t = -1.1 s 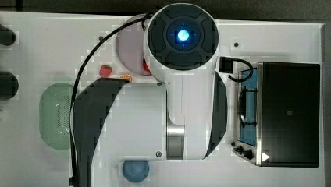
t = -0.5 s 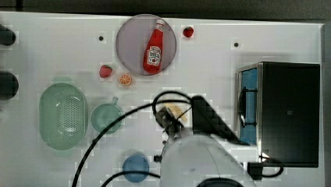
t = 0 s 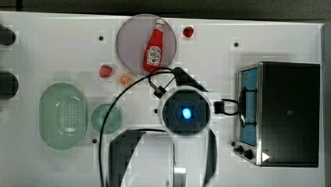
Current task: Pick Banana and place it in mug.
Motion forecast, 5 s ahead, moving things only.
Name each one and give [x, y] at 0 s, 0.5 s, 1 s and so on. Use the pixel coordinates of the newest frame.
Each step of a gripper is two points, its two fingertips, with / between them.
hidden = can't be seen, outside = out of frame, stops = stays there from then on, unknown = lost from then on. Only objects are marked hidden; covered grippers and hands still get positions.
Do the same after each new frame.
gripper: [187, 117]/[166, 98] [189, 121]/[170, 108] [182, 119]/[165, 109] [174, 118]/[159, 110] [172, 115]/[163, 111] [178, 116]/[169, 111] [181, 112]/[169, 106] [152, 124]/[140, 116] [93, 131]/[83, 123] [97, 134]/[89, 126] [109, 129]/[95, 112]

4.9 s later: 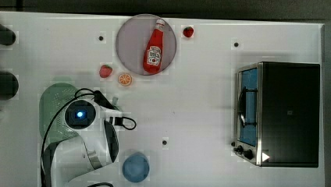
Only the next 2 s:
gripper: [107, 130]/[93, 113] [110, 118]/[95, 98] [131, 115]/[114, 88] [220, 118]/[204, 80] [214, 118]/[195, 81]

